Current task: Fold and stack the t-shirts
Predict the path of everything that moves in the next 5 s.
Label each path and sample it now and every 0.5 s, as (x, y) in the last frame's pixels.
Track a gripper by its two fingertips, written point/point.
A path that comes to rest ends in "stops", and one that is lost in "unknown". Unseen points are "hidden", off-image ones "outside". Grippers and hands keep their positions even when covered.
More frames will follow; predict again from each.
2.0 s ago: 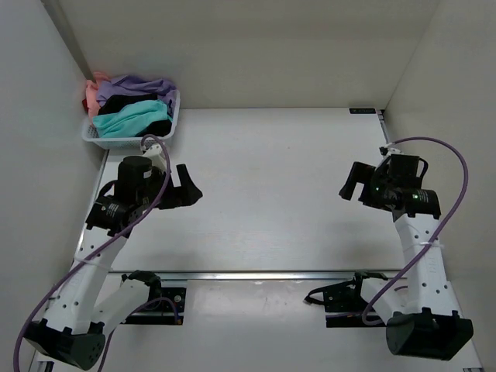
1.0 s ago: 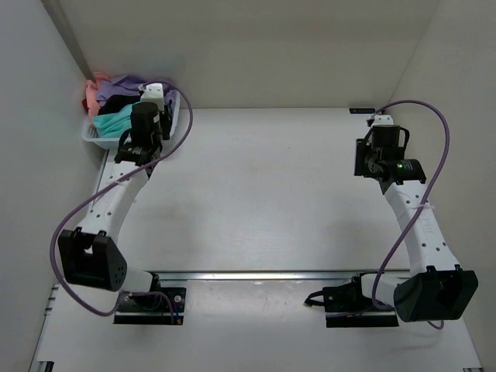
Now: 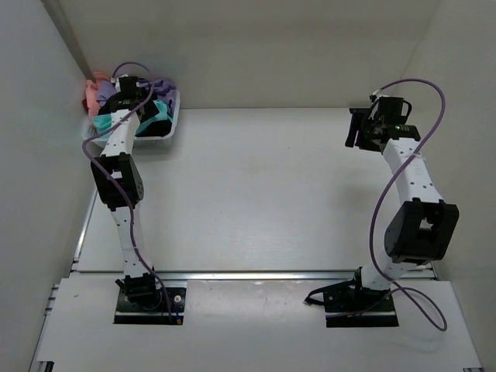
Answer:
teal t-shirt: (130, 118) (133, 115) (179, 86) (240, 130) (230, 176) (229, 180) (229, 180) (229, 182) (229, 182) (234, 171) (264, 153)
robot's left gripper: (136, 123)/(152, 114) (141, 112)/(141, 112) (166, 43)/(166, 43) (203, 65)/(203, 65) (204, 148)/(209, 140) (226, 213)/(239, 209) (224, 225)/(237, 221) (224, 224)/(224, 224) (211, 231)/(211, 231) (198, 215)/(198, 215) (181, 118)/(181, 118)
robot's right gripper: (347, 143)/(366, 146) (349, 141)/(368, 144) (341, 149)/(360, 152) (337, 160)/(355, 162) (291, 173)/(308, 171) (299, 176)/(315, 178) (295, 174)/(311, 176) (282, 158)/(297, 159) (267, 162)/(282, 162) (274, 155)/(276, 155) (362, 96)/(365, 96)

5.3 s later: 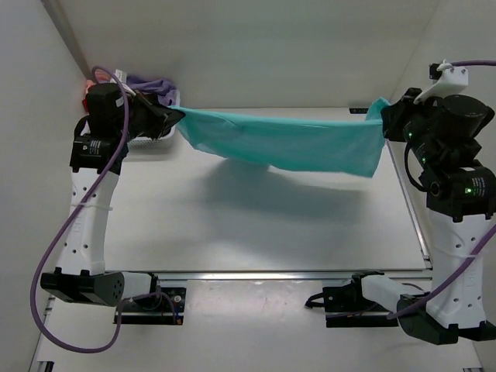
teal t-shirt: (288, 142) (275, 128) (260, 132) (262, 177) (273, 208) (273, 208) (272, 205) (267, 192) (263, 180) stops
robot's left gripper: (182, 112)/(182, 112) (200, 64)/(200, 64) (197, 94)/(197, 94) (200, 232)/(202, 228) (198, 240)/(202, 236) (222, 177)/(223, 176) (234, 176)/(234, 176) (219, 160)/(219, 160) (209, 149)/(213, 147) (188, 232)/(198, 228) (195, 247)/(206, 242)
robot's right gripper: (381, 108)/(384, 108) (348, 87)/(350, 88) (369, 82)/(371, 82) (332, 208)/(343, 211) (341, 220)/(353, 225) (335, 207)/(346, 211) (326, 210)/(337, 213) (320, 185)/(330, 188) (324, 157)/(336, 161) (357, 207)/(370, 214) (353, 207)/(367, 214)

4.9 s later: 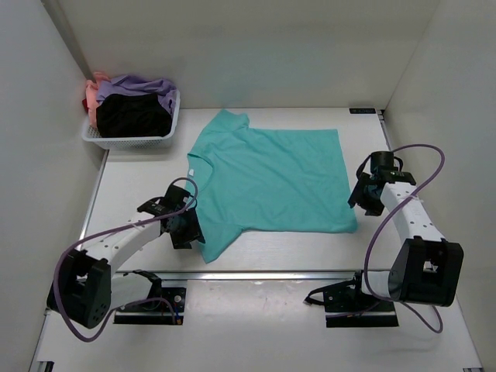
teal t-shirt: (263, 180) (263, 180) (263, 180) (263, 179) (265, 172) (266, 167) (267, 164) (267, 164) (265, 164) (258, 183) (255, 198)
robot's left gripper: (192, 246)/(204, 241) (204, 243)/(204, 243) (203, 240)/(203, 240) (198, 233)/(198, 233) (198, 206)/(198, 206) (195, 180)/(195, 180) (197, 172)/(197, 172) (198, 161)/(200, 160) (213, 180)/(213, 180) (203, 206)/(203, 206) (193, 221)/(193, 221)
robot's right gripper: (353, 206)/(367, 213) (354, 220)/(370, 228) (349, 229)/(362, 237) (349, 232)/(351, 233) (352, 221)/(354, 222) (352, 194)/(354, 195) (346, 182)/(349, 183) (341, 175)/(348, 179) (319, 182)/(327, 185) (313, 197)/(321, 199) (317, 219)/(326, 221)

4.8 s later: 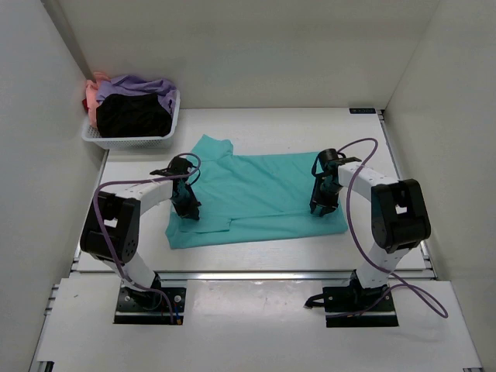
teal t-shirt: (255, 198) (256, 199) (257, 199) (257, 199) (257, 199) (257, 199) (257, 198) (258, 198) (259, 210) (260, 215) (260, 217)
robot's left gripper: (197, 218)/(197, 218) (193, 193)/(197, 190) (198, 162)/(207, 157) (197, 150)/(208, 147) (195, 153)/(197, 152) (198, 153)/(198, 153) (198, 152)/(198, 152) (192, 147)/(192, 147) (190, 177)/(190, 177) (188, 195)/(188, 195) (184, 210)/(187, 209)
robot's right gripper: (313, 211)/(322, 214) (318, 195)/(326, 197) (319, 165)/(330, 169) (319, 153)/(329, 157) (319, 154)/(330, 158) (322, 155)/(333, 159) (326, 155)/(328, 156) (328, 153)/(330, 154) (337, 182)/(339, 182) (341, 196)/(343, 197) (343, 203)/(354, 207)

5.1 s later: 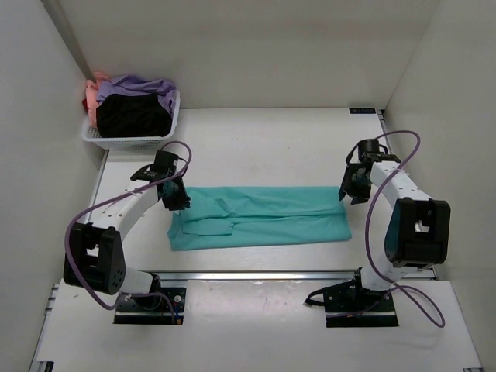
teal t-shirt: (260, 217) (260, 217) (274, 199) (268, 190) (255, 187) (248, 186) (248, 186) (248, 186) (249, 195) (249, 189) (249, 177)
robot's left gripper: (185, 207)/(189, 206) (201, 217)/(202, 217) (225, 186)/(225, 186) (239, 147)/(239, 147) (247, 137)/(247, 137) (243, 132)/(244, 131) (209, 232)/(219, 230) (215, 242)/(225, 238) (222, 251)/(222, 251) (217, 248)/(217, 248) (222, 196)/(222, 196)
robot's right gripper: (341, 199)/(351, 202) (321, 193)/(327, 194) (321, 203)/(328, 205) (293, 223)/(298, 225) (253, 229)/(259, 231) (273, 214)/(281, 216) (287, 238)/(298, 241) (271, 243)/(284, 246) (276, 254)/(278, 255) (283, 248)/(285, 249) (281, 196)/(283, 196)

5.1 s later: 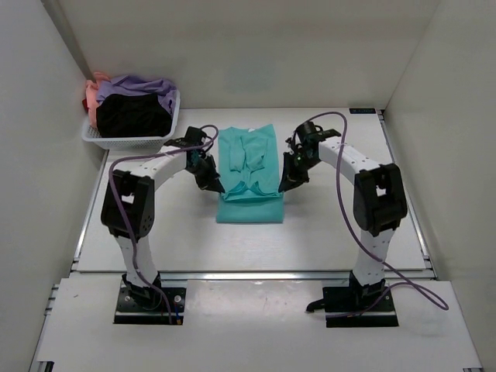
teal t-shirt: (249, 175) (249, 172) (249, 172) (249, 172) (249, 173) (249, 178) (250, 193) (252, 184) stops
robot's left gripper: (223, 191)/(223, 191) (213, 170)/(217, 167) (212, 205)/(218, 201) (216, 215)/(225, 208) (220, 210)/(220, 210) (218, 210)/(218, 210) (214, 222)/(214, 222) (223, 165)/(224, 164) (218, 156)/(223, 149) (219, 170)/(224, 164) (211, 170)/(216, 164)
robot's right gripper: (280, 191)/(282, 192) (276, 168)/(283, 170) (281, 189)/(290, 192) (276, 212)/(287, 216) (278, 213)/(280, 214) (285, 209)/(287, 209) (289, 218)/(291, 218) (282, 160)/(284, 161) (279, 145)/(290, 149) (267, 176)/(281, 177) (274, 180)/(277, 180)

